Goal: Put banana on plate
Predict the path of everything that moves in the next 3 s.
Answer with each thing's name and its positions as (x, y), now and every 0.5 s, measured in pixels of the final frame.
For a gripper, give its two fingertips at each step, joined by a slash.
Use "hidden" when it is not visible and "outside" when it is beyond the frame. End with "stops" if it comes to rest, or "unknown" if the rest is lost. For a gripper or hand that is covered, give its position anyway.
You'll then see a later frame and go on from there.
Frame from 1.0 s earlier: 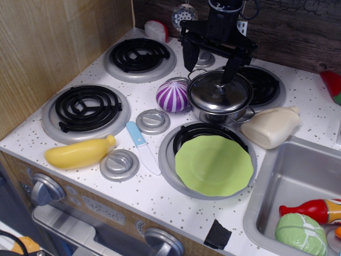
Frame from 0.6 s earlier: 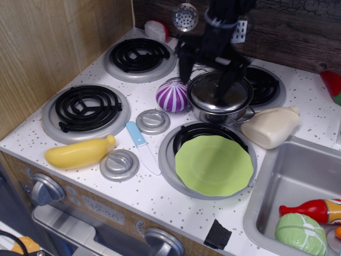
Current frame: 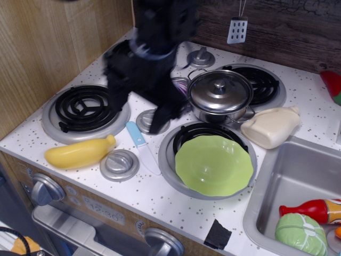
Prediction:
yellow toy banana: (80, 153) (80, 153) (80, 153) (84, 146) (100, 126) (175, 118) (204, 143)
black robot gripper: (115, 111)/(153, 133) (83, 133)/(114, 157) (61, 148)/(87, 172) (74, 141)/(98, 163) (95, 118)/(120, 139) (167, 114)/(196, 130) (193, 139)/(227, 149)

